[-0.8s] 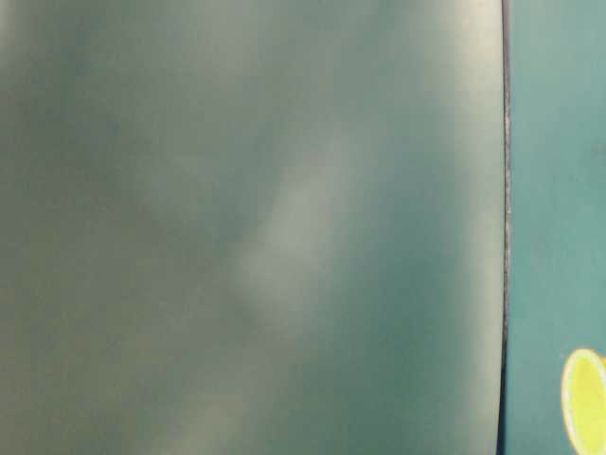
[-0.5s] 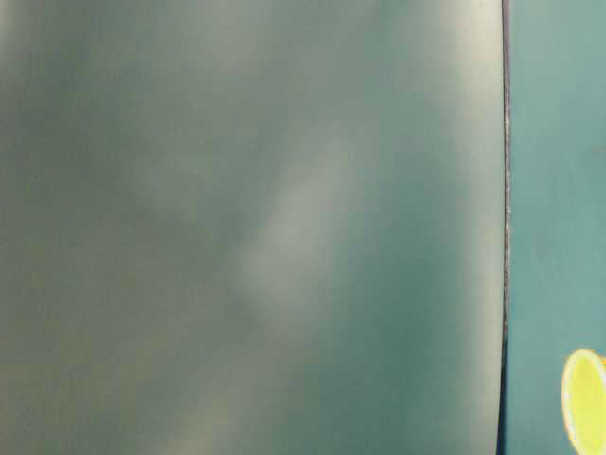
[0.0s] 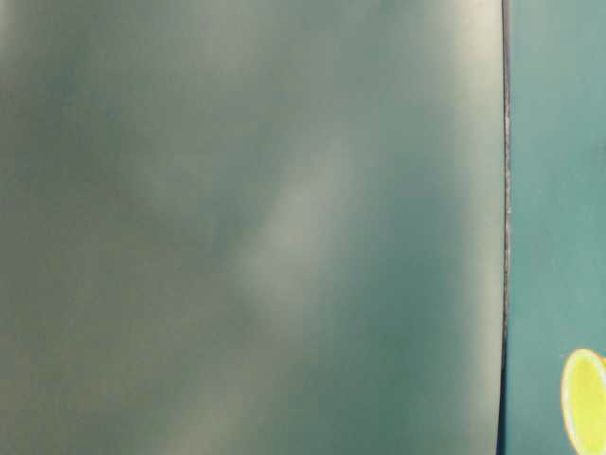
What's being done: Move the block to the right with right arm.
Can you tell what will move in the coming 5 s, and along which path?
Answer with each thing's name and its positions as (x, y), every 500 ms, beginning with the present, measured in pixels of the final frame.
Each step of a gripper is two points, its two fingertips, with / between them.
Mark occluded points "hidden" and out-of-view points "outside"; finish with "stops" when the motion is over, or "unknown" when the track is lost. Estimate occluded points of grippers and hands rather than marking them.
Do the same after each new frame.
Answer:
orange block: hidden hidden hidden hidden hidden (598, 106) (523, 104) (421, 47) hidden hidden hidden
black robot gripper: outside (303, 63)/(292, 70) outside outside outside (604, 95)/(601, 99) (539, 97)/(530, 101) outside outside outside outside

